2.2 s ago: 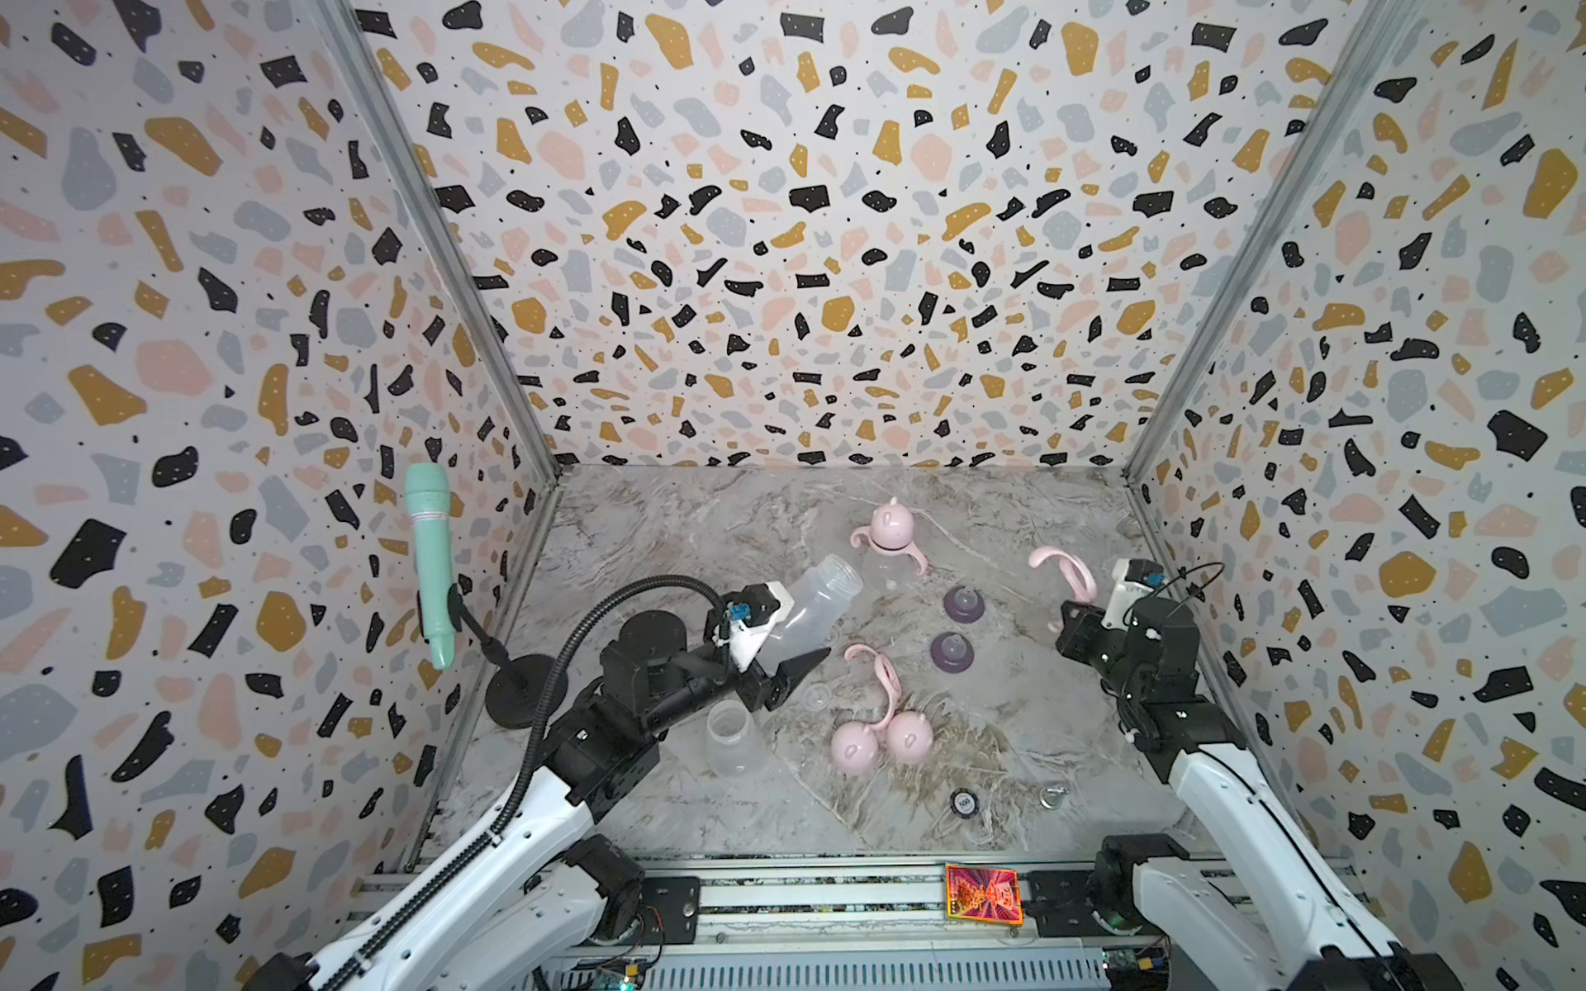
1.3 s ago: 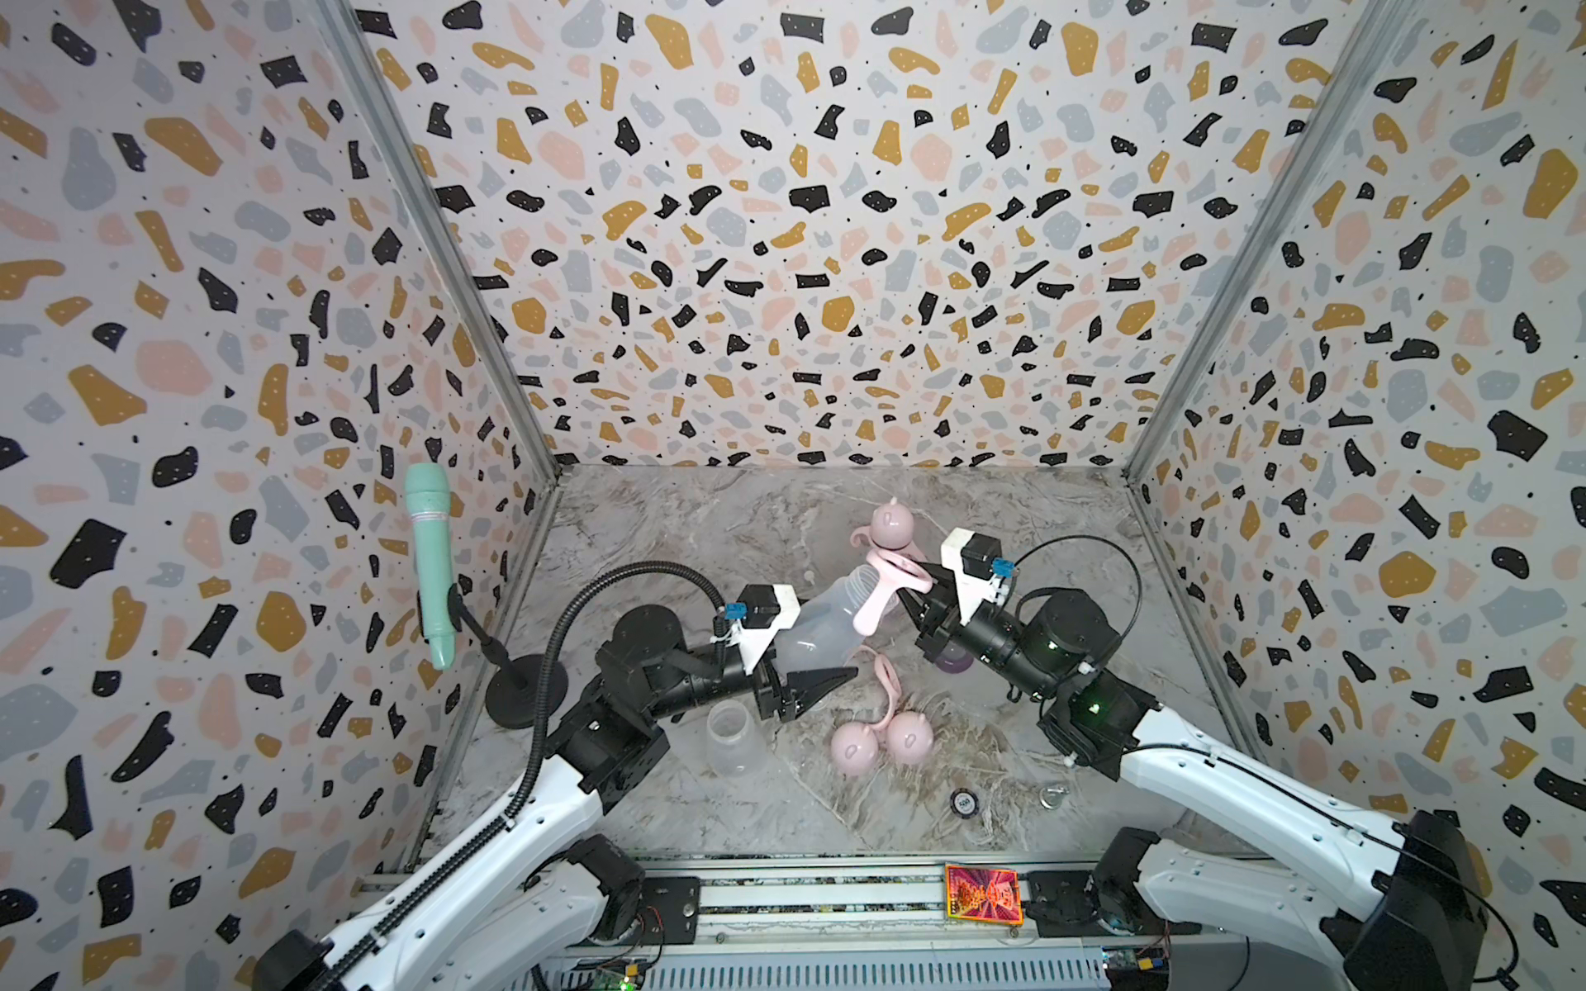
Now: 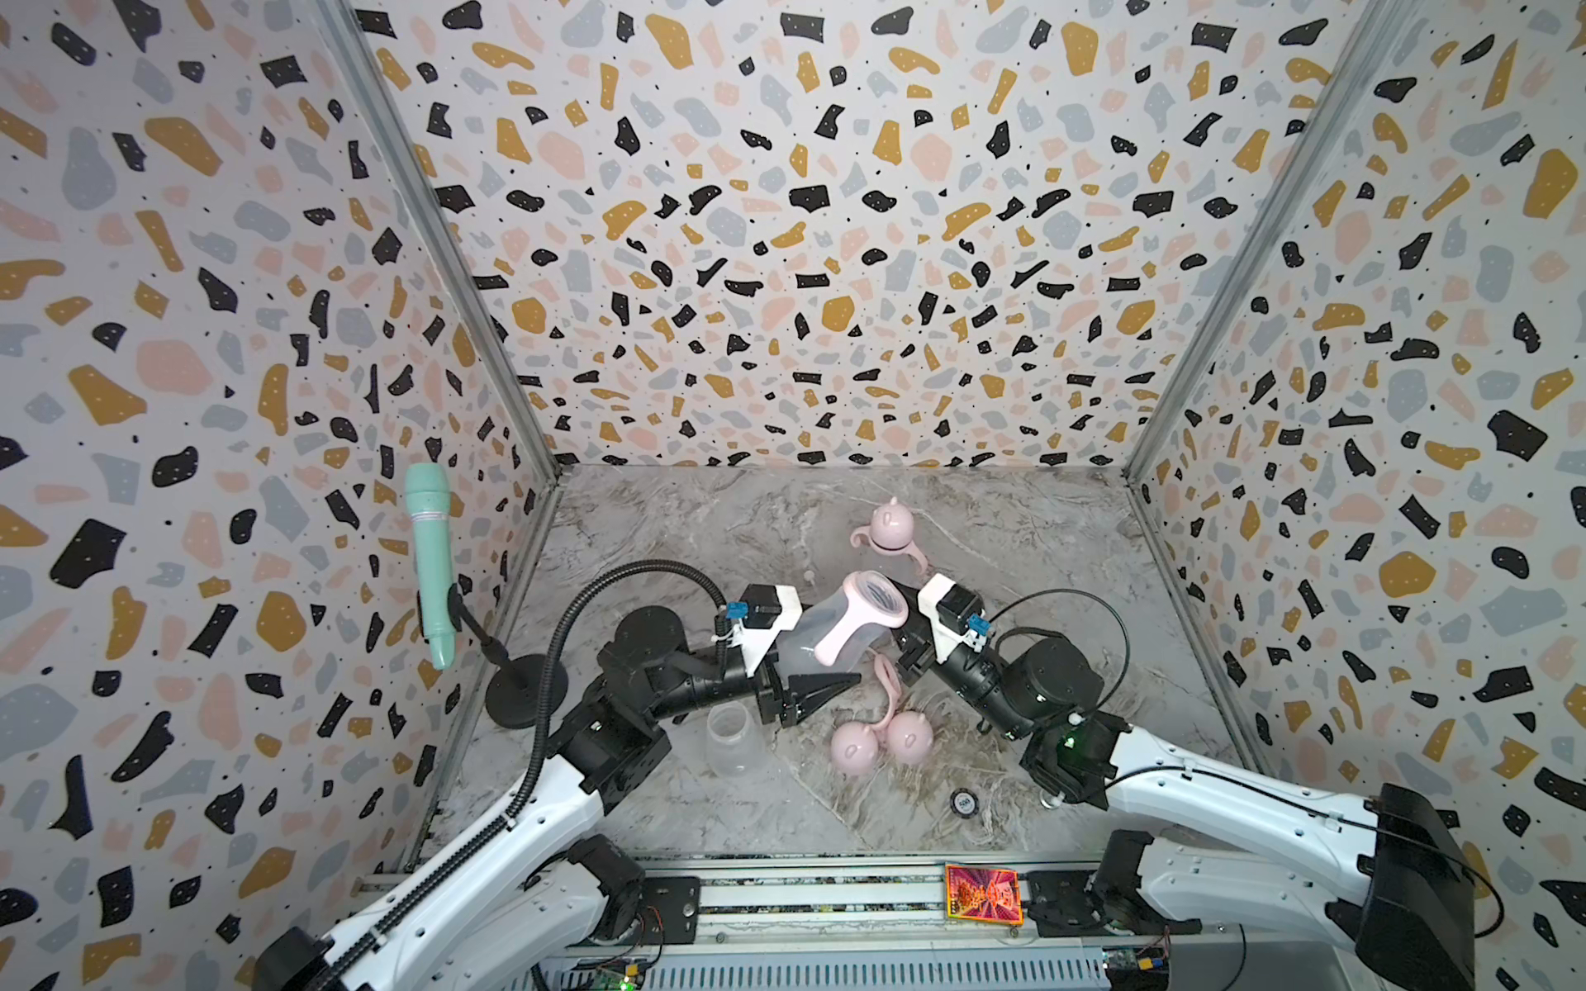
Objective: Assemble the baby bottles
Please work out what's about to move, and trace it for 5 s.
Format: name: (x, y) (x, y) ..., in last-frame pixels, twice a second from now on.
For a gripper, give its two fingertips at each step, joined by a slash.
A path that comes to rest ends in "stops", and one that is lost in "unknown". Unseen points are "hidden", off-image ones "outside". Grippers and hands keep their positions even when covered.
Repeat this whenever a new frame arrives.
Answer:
clear baby bottle body: (828, 629) (825, 617) (798, 588) (773, 596) (748, 613) (728, 627) (727, 631) (722, 633) (719, 634) (725, 627) (736, 614)
pink handle ring: (860, 612) (850, 605) (815, 563) (787, 571) (760, 591) (738, 608) (735, 613) (728, 615) (726, 617) (734, 608) (746, 593)
clear nipple with weighted straw: hidden hidden (823, 644) (823, 644) (823, 644) (823, 644) (823, 644) (823, 644) (823, 644) (822, 627) (821, 598)
robot's left gripper: (832, 612)/(854, 669) (832, 607)/(854, 662) (803, 575)/(838, 622) (758, 567)/(805, 608) (724, 595)/(773, 639) (716, 608)/(766, 651) (711, 612)/(761, 656) (704, 613)/(755, 655) (700, 613)/(752, 655) (703, 612)/(754, 653) (713, 599)/(765, 634)
robot's right gripper: (868, 586)/(874, 579) (851, 584)/(858, 578) (830, 616)/(854, 588) (876, 606)/(902, 579) (868, 638)/(888, 620) (834, 638)/(852, 618) (824, 640)/(841, 620) (814, 632)/(825, 620) (812, 643)/(821, 631) (811, 640)/(816, 634) (816, 595)/(820, 589)

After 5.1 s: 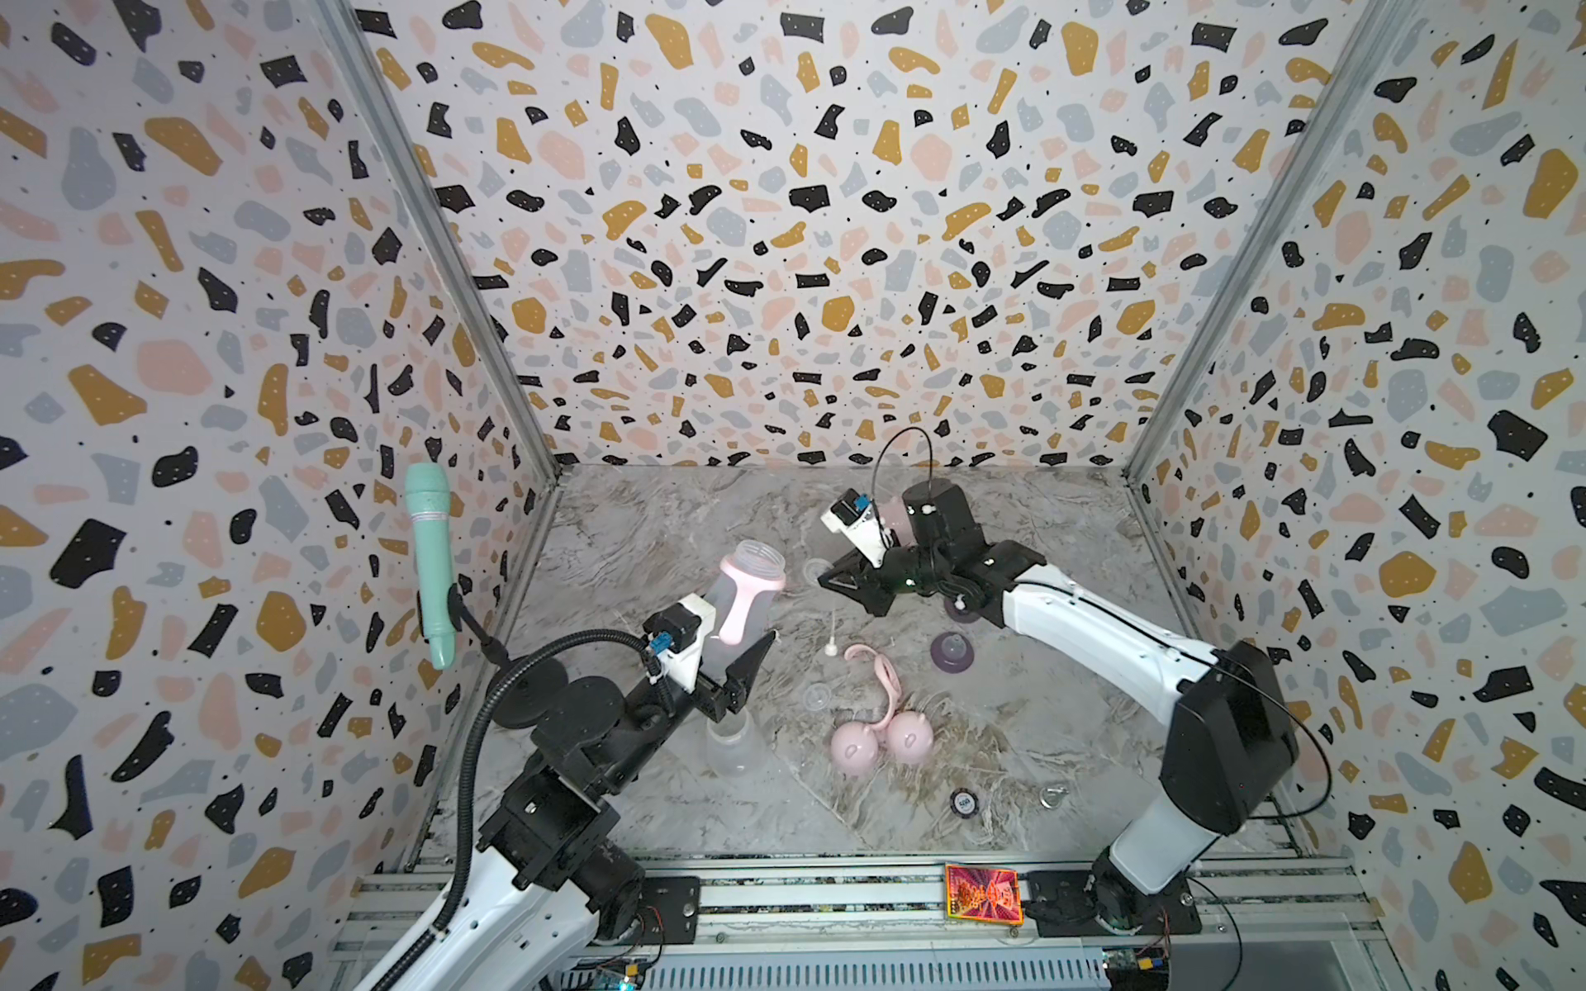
clear baby bottle body: (738, 612) (762, 621) (790, 637) (798, 642) (798, 643) (793, 650) (790, 656) stops
pink handle ring: (748, 590) (776, 601) (809, 621) (818, 627) (818, 627) (812, 636) (808, 643) (809, 648) stops
clear nipple with weighted straw: (820, 592) (842, 566) (854, 551) (849, 554) (839, 570) (844, 587) (845, 610) (839, 627) stops
robot's left gripper: (717, 596)/(769, 630) (740, 598)/(787, 640) (787, 617)/(820, 673) (790, 617)/(823, 673) (791, 614)/(824, 670) (795, 611)/(828, 671) (787, 616)/(821, 678) (794, 625)/(826, 685) stops
robot's right gripper: (820, 582)/(824, 576) (847, 547)/(851, 539) (850, 547)/(853, 536) (846, 556)/(848, 545) (844, 562)/(844, 551) (839, 603)/(838, 595) (853, 619)/(852, 611) (847, 636)/(843, 613) (855, 623)/(856, 594) (865, 619)/(866, 595) (859, 625)/(863, 606)

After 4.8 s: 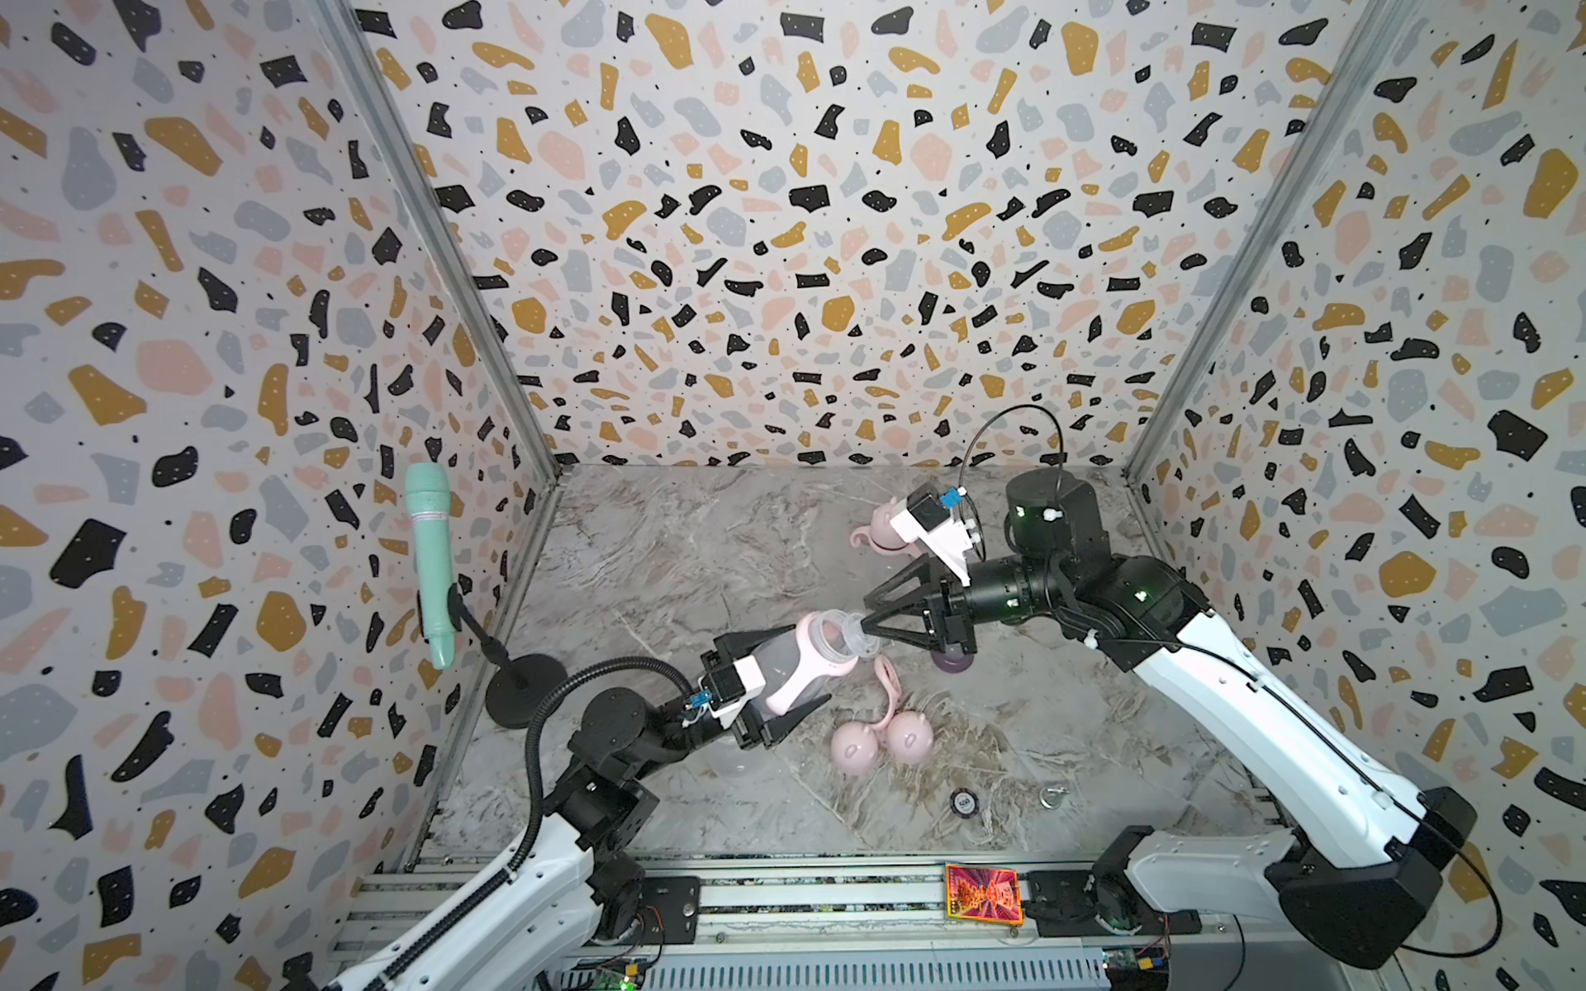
clear baby bottle body: (798, 664) (800, 662) (798, 663) (794, 664) (788, 664) (779, 650) (771, 637) (754, 630) (734, 619) (717, 610) (724, 606)
pink handle ring: (815, 657) (817, 652) (816, 654) (812, 656) (808, 659) (797, 640) (786, 622) (764, 617) (740, 605) (722, 592) (730, 589)
clear nipple with weighted straw: (842, 637) (838, 631) (834, 631) (828, 635) (823, 639) (809, 622) (796, 605) (773, 594) (748, 580) (728, 567) (735, 565)
robot's left gripper: (794, 629)/(825, 689) (798, 633)/(827, 692) (792, 633)/(822, 691) (789, 637)/(819, 697) (784, 629)/(817, 689) (768, 613)/(808, 666) (759, 610)/(802, 659) (741, 603)/(788, 650) (716, 596)/(769, 634) (701, 590)/(757, 620) (700, 590)/(755, 618)
robot's right gripper: (863, 624)/(866, 603) (846, 628)/(850, 610) (837, 625)/(839, 611) (834, 639)/(833, 621) (851, 630)/(853, 588) (901, 580)/(936, 554) (936, 640)/(982, 627) (934, 657)/(979, 647) stops

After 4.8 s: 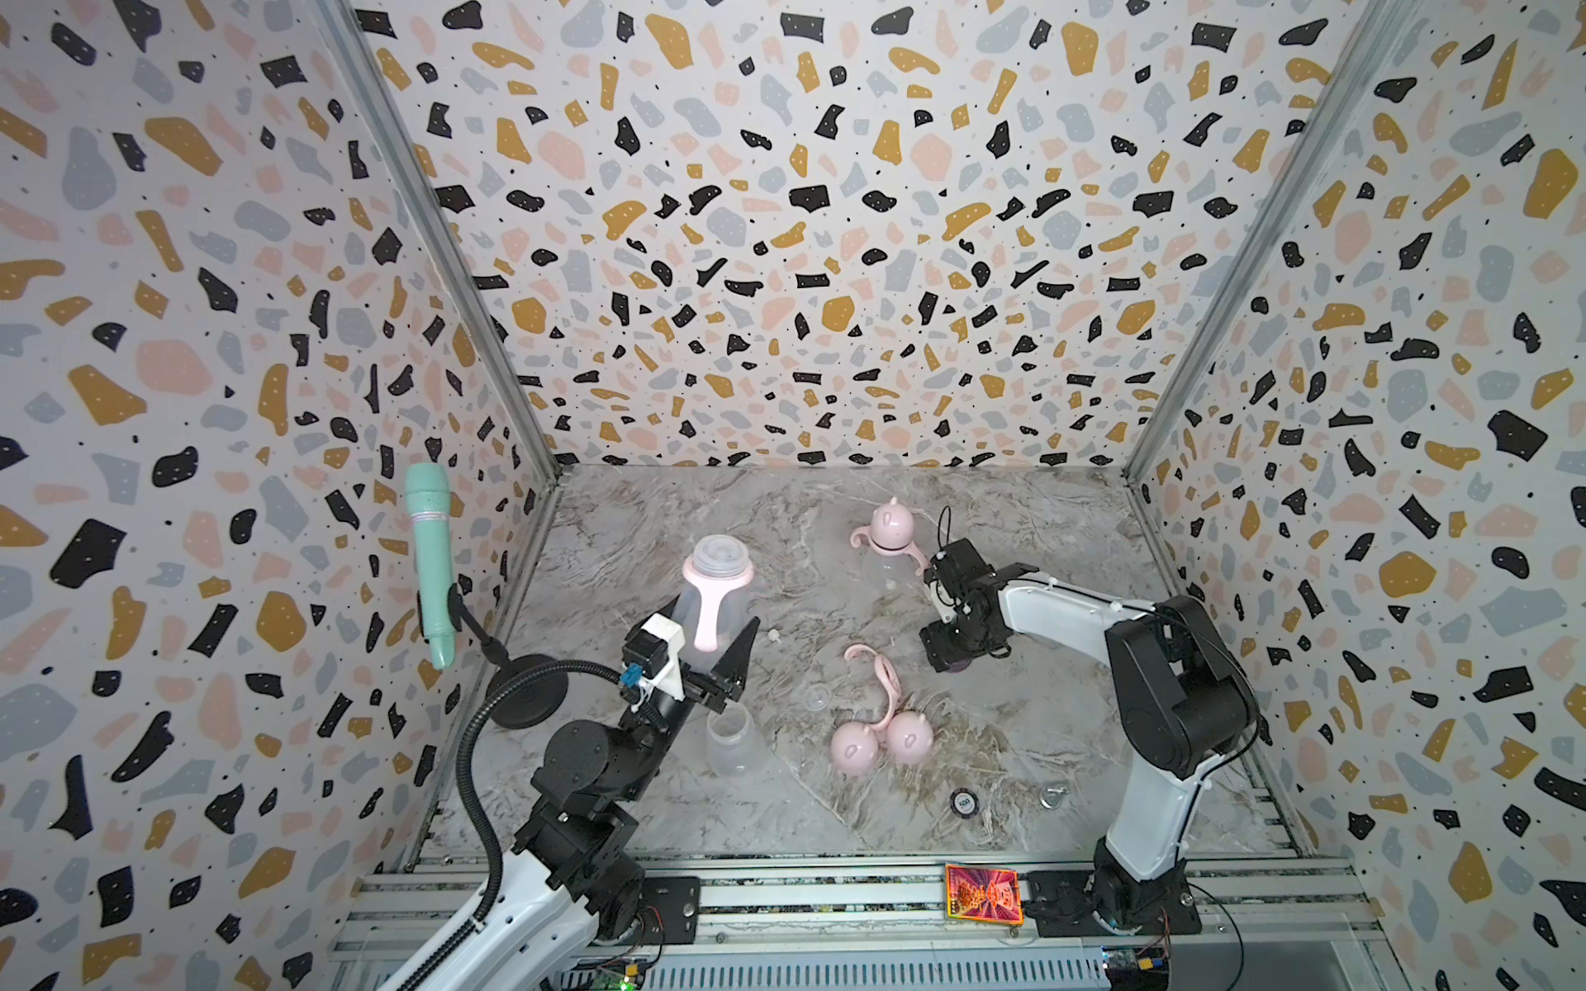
clear baby bottle body: (711, 605) (744, 609) (820, 634) (838, 661) (838, 669) (836, 671) (835, 674) (820, 667) (802, 650) (784, 632) (784, 638)
pink handle ring: (714, 587) (753, 592) (838, 622) (860, 654) (860, 664) (858, 666) (855, 669) (838, 659) (821, 640) (803, 621) (804, 627)
clear nipple with weighted straw: (719, 562) (761, 570) (852, 605) (877, 632) (875, 642) (876, 645) (877, 649) (861, 641) (840, 619) (818, 598) (824, 600)
purple screw collar: (952, 652) (954, 644) (932, 567) (900, 614) (895, 622) (891, 635) (887, 648) (868, 638) (845, 617) (822, 595) (824, 600)
robot's left gripper: (696, 589)/(753, 617) (728, 594)/(779, 629) (812, 613)/(841, 669) (833, 637)/(849, 700) (835, 647)/(848, 711) (836, 652)/(848, 715) (838, 655)/(848, 720) (832, 663)/(841, 726) (815, 656)/(832, 714) (762, 592)/(801, 637) (792, 599)/(821, 654)
robot's right gripper: (934, 661)/(972, 646) (940, 650)/(976, 635) (916, 585)/(938, 558) (893, 644)/(894, 597) (889, 654)/(896, 609) (884, 675)/(888, 630) (886, 679)/(883, 632) (871, 686)/(872, 638) (849, 670)/(855, 631) (801, 593)/(818, 576) (813, 618)/(833, 581)

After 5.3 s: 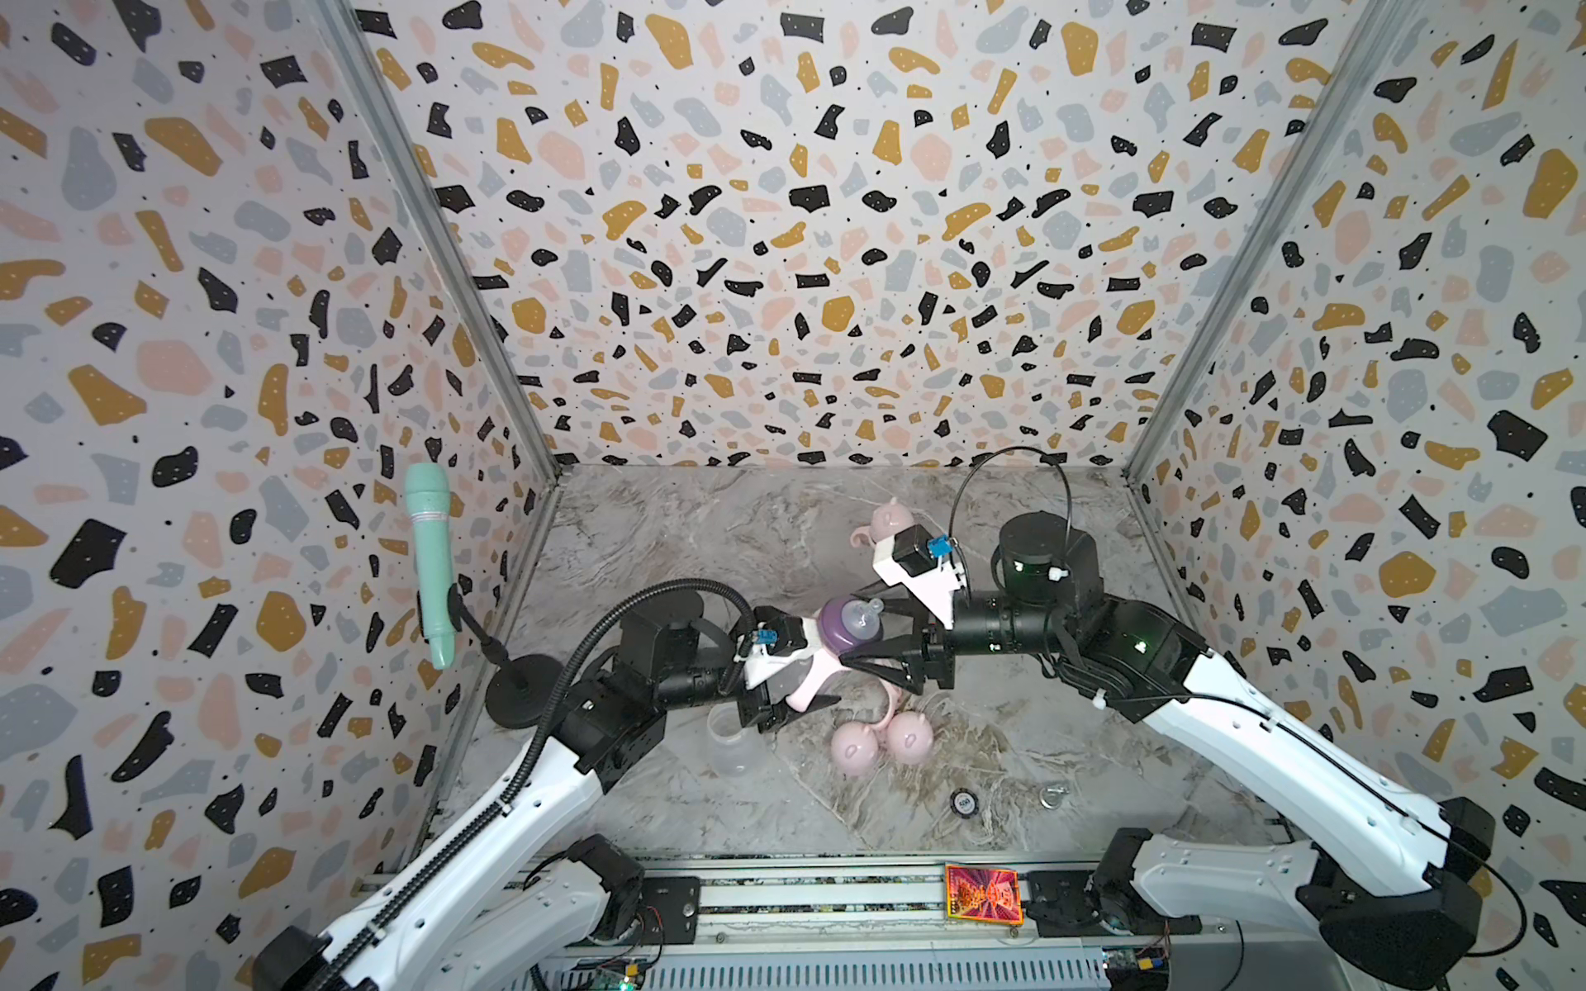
clear baby bottle body: (800, 661) (796, 680) (779, 648) (781, 612) (783, 597) (811, 605) (861, 647) (868, 661) (867, 660) (863, 659) (835, 629)
pink handle ring: (820, 654) (816, 670) (801, 641) (803, 613) (801, 591) (834, 605) (884, 649) (891, 663) (888, 664) (883, 662) (861, 632)
clear nipple with weighted straw: (852, 622) (848, 641) (821, 613) (826, 598) (829, 591) (860, 590) (917, 637) (931, 643) (928, 638) (923, 637) (892, 611)
purple screw collar: (848, 627) (843, 643) (819, 615) (826, 598) (829, 591) (860, 590) (913, 637) (924, 645) (920, 640) (915, 639) (889, 612)
robot's left gripper: (824, 633)/(838, 696) (818, 657)/(830, 719) (767, 624)/(795, 675) (759, 584)/(786, 632) (750, 560)/(774, 601) (793, 578)/(821, 626) (859, 614)/(874, 674) (881, 634)/(888, 700) (886, 641)/(890, 707) (881, 644)/(884, 710) (823, 603)/(848, 660)
robot's right gripper: (835, 660)/(845, 608) (836, 678)/(841, 628) (803, 637)/(822, 614) (810, 606)/(831, 603) (814, 587)/(829, 598) (847, 591)/(868, 592) (883, 595)/(917, 569) (937, 667)/(957, 602) (910, 671)/(928, 614) (909, 670)/(924, 623) (875, 633)/(892, 609)

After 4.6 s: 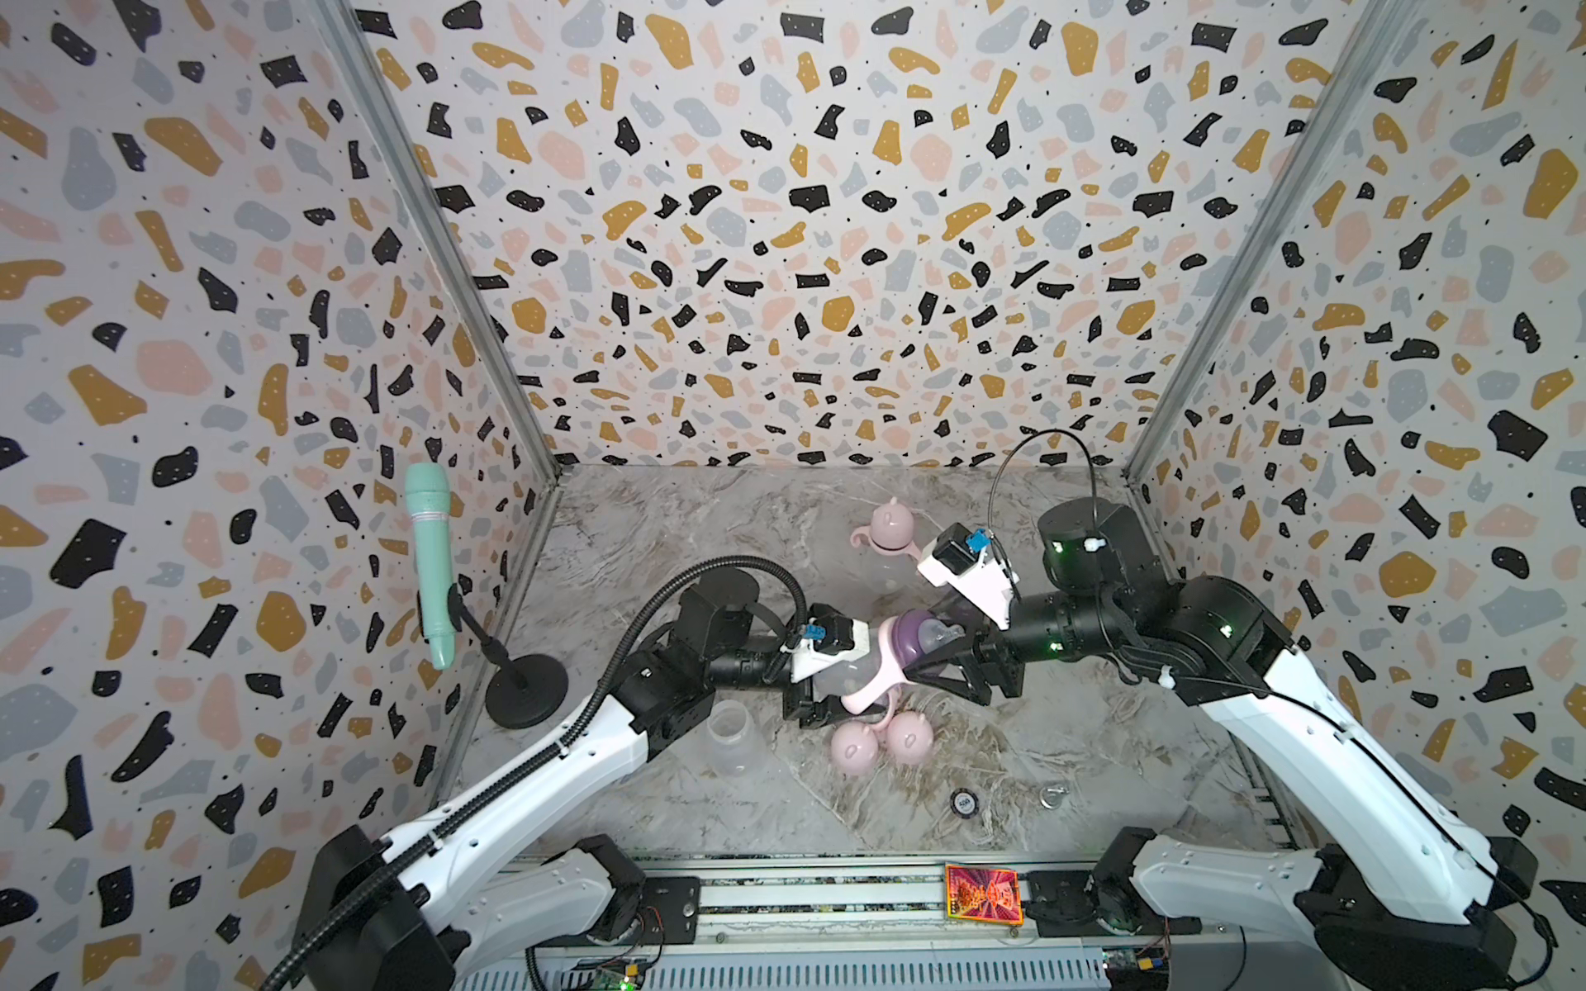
clear baby bottle body: (862, 659) (829, 622) (818, 606) (836, 619) (858, 640) (862, 642) (860, 644) (858, 644) (857, 644) (856, 640) (842, 620)
pink handle ring: (882, 661) (856, 624) (848, 606) (864, 620) (883, 642) (885, 644) (882, 647) (882, 647) (882, 647) (881, 642) (868, 620)
clear nipple with weighted straw: (922, 637) (885, 605) (873, 588) (893, 603) (918, 628) (924, 632) (922, 634) (922, 634) (922, 634) (919, 628) (900, 607)
purple screw collar: (914, 639) (883, 606) (873, 588) (892, 604) (915, 630) (919, 632) (919, 634) (919, 634) (919, 634) (915, 630) (897, 609)
robot's left gripper: (878, 641)/(882, 706) (812, 593)/(840, 648) (787, 567)/(819, 612) (822, 567)/(849, 623) (858, 612)/(869, 677) (864, 617)/(872, 682) (863, 622)/(871, 686) (859, 618)/(868, 683) (859, 618)/(868, 684) (858, 616)/(867, 681) (821, 585)/(844, 639)
robot's right gripper: (905, 669)/(920, 623) (868, 622)/(885, 607) (854, 581)/(871, 584) (899, 587)/(928, 558) (917, 649)/(943, 591) (913, 664)/(935, 606) (910, 663)/(929, 611) (903, 671)/(923, 617) (907, 671)/(924, 616) (908, 658)/(920, 618) (890, 624)/(899, 607)

